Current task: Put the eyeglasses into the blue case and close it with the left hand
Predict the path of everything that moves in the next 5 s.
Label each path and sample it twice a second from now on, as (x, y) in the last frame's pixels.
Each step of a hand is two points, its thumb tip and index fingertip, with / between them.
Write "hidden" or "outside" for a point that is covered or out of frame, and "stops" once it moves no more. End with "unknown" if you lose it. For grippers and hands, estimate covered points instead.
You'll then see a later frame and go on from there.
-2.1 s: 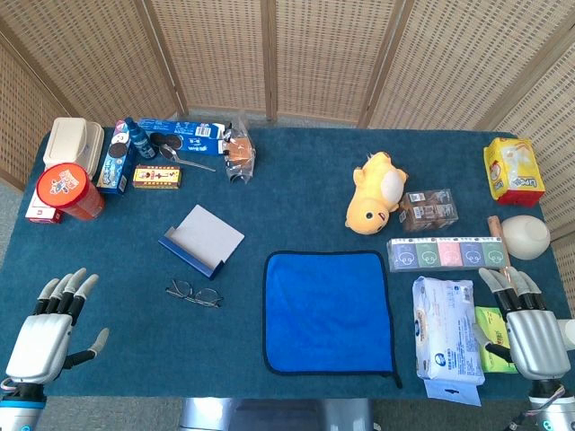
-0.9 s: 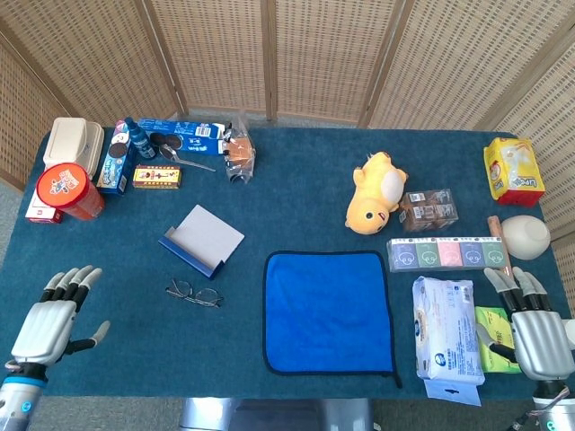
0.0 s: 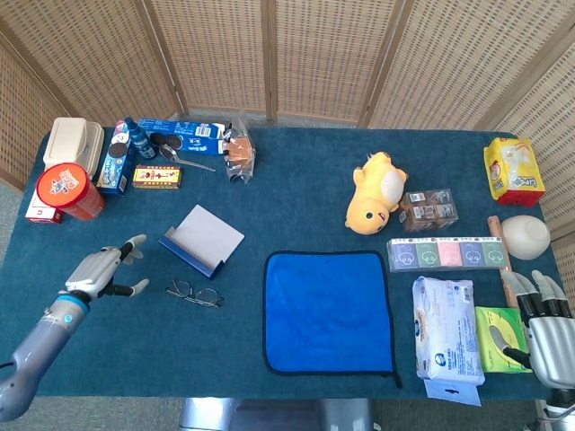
blue glasses case: (201, 241) (205, 241) (212, 239) (217, 236) (217, 237) (216, 239) (201, 242) (188, 245) (188, 245) (191, 246) (198, 251)
left robot hand: (147, 281)/(145, 237) (169, 265)/(166, 224) (188, 254)/(186, 212) (208, 253)/(209, 208) (218, 278)/(223, 233) (212, 282)/(218, 239) (183, 274)/(188, 231) (158, 258)/(158, 215) (153, 242)/(148, 200) (175, 243)/(173, 202) (200, 247)/(202, 206)
right robot hand: (491, 327)/(502, 270) (500, 328)/(515, 272) (505, 331)/(523, 275) (510, 334)/(530, 278) (514, 336)/(534, 279) (517, 338)/(538, 282) (514, 339)/(535, 283) (514, 341)/(536, 284) (519, 342)/(542, 285) (525, 344)/(550, 287) (529, 346)/(555, 289)

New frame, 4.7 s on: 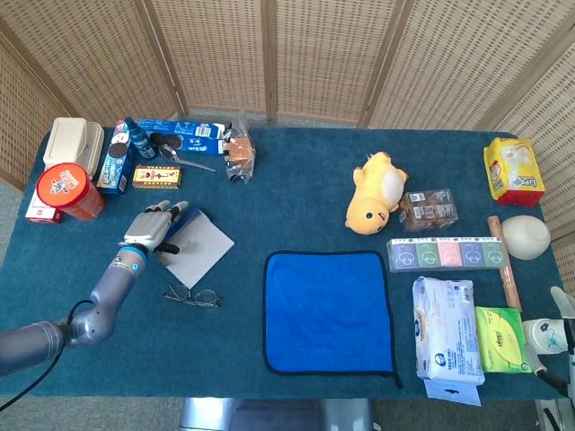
blue glasses case: (193, 246) (200, 253) (206, 259) stops
left robot hand: (186, 244)/(187, 204) (207, 248)/(209, 206) (219, 258)/(222, 216) (203, 283)/(209, 246) (193, 304)/(198, 274) (195, 308)/(199, 281) (194, 307)/(199, 285) (193, 307)/(199, 289) (191, 309)/(198, 291) (186, 309)/(194, 291) (190, 310)/(195, 298)
right robot hand: (527, 345)/(553, 287) (529, 346)/(556, 289) (527, 345)/(554, 289) (515, 340)/(540, 283) (520, 342)/(545, 285) (526, 343)/(552, 287) (528, 344)/(557, 287) (531, 345)/(562, 288) (533, 346)/(566, 289) (532, 346)/(565, 289) (536, 347)/(570, 291)

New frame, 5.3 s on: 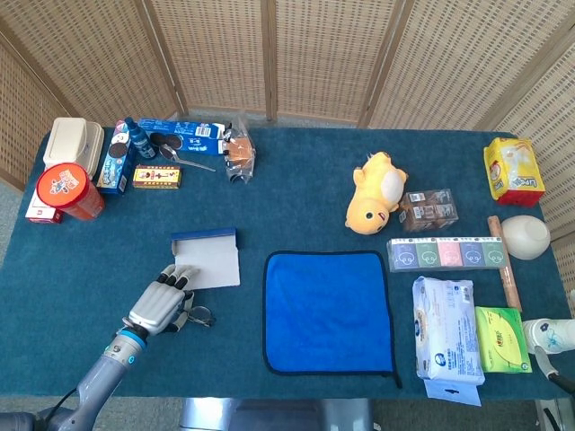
thin-framed eyeglasses: (189, 312) (194, 290) (201, 279) (201, 279) (201, 279) (201, 279) (205, 267) (206, 257) (206, 254) stops
left robot hand: (187, 312)/(189, 304) (192, 287)/(193, 279) (199, 268)/(203, 254) (201, 271)/(208, 245) (191, 291)/(201, 254) (197, 286)/(206, 249) (200, 267)/(215, 230) (203, 255)/(214, 220) (204, 248)/(216, 208) (199, 260)/(212, 223) (201, 254)/(212, 217)
right robot hand: (537, 347)/(573, 292) (541, 348)/(573, 293) (544, 349)/(573, 294) (543, 348)/(573, 295) (538, 347)/(573, 293) (543, 348)/(573, 295) (544, 349)/(573, 295) stops

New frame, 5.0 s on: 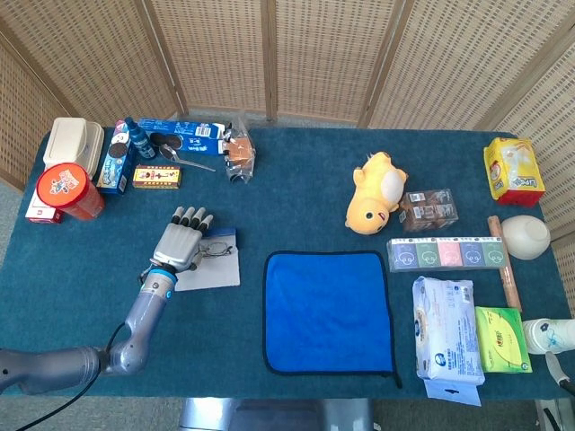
blue glasses case: (206, 259) (206, 259) (206, 259) (206, 259) (207, 262) (211, 271) (213, 276) (211, 290) (203, 306) (203, 314) (204, 322)
thin-framed eyeglasses: (206, 251) (209, 246) (208, 243) (208, 243) (209, 245) (210, 252) (213, 257) (213, 272) (202, 288) (203, 296) (208, 304)
left robot hand: (201, 253)/(212, 216) (207, 247)/(215, 209) (207, 249)/(215, 210) (210, 259)/(218, 217) (217, 271)/(223, 227) (222, 275)/(228, 234) (234, 279)/(244, 238) (236, 295)/(250, 254) (222, 310)/(235, 267) (221, 320)/(233, 276) (228, 330)/(242, 286)
right robot hand: (548, 351)/(573, 298) (550, 352)/(573, 299) (549, 353)/(573, 300) (551, 354)/(573, 301) (554, 356)/(573, 303) (557, 359)/(573, 305) (562, 362)/(573, 308) (561, 362)/(573, 309) (551, 359)/(573, 305) (541, 359)/(569, 303) (521, 359)/(546, 300)

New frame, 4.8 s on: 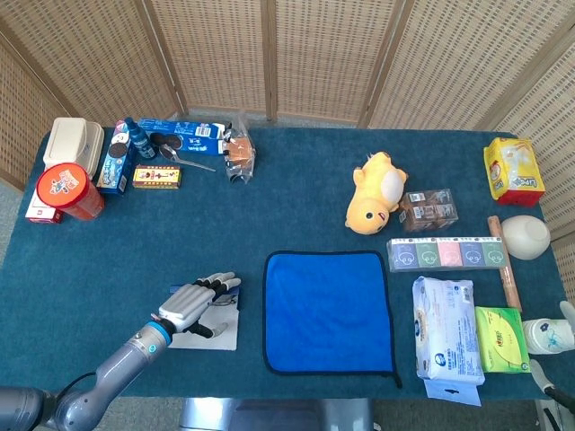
blue glasses case: (204, 317) (205, 328) (193, 343) (190, 350) (190, 363) (187, 368) stops
thin-framed eyeglasses: (207, 299) (209, 311) (198, 324) (194, 330) (194, 345) (192, 349) stops
left robot hand: (226, 324)/(240, 281) (231, 336)/(245, 292) (217, 349)/(231, 304) (213, 356)/(226, 311) (214, 370)/(227, 323) (210, 374)/(224, 327) (206, 377)/(219, 328) (193, 363)/(201, 313) (167, 385)/(176, 335) (142, 414)/(154, 361) (126, 418)/(141, 375)
right robot hand: (532, 360)/(562, 302) (508, 358)/(528, 299) (497, 355)/(515, 295) (493, 353)/(512, 295) (496, 354)/(515, 295) (496, 354)/(514, 295) (495, 353)/(513, 295) (489, 348)/(504, 289) (480, 344)/(488, 285) (473, 342)/(478, 283) (470, 342)/(472, 283)

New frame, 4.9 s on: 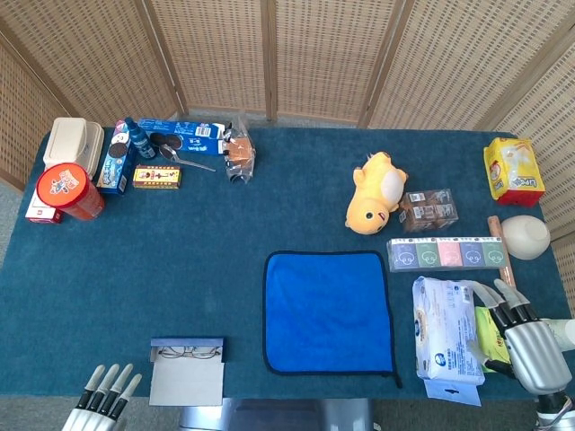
blue glasses case: (187, 372) (187, 372) (187, 372) (187, 372) (187, 372) (190, 368) (191, 364) (191, 361) (191, 360) (191, 356) (191, 350)
left robot hand: (125, 419)/(140, 375) (130, 414)/(145, 371) (136, 412)/(151, 370) (140, 412)/(157, 371) (154, 409)/(169, 367) (161, 404)/(175, 363) (160, 395)/(173, 357) (161, 388)/(167, 340) (161, 384)/(164, 332) (161, 379)/(162, 328) (159, 369)/(157, 320)
right robot hand: (468, 342)/(470, 283) (478, 341)/(482, 282) (486, 341)/(493, 283) (493, 343)/(502, 284) (497, 345)/(507, 286) (502, 349)/(514, 289) (505, 351)/(518, 291) (507, 352)/(521, 292) (509, 354)/(524, 293) stops

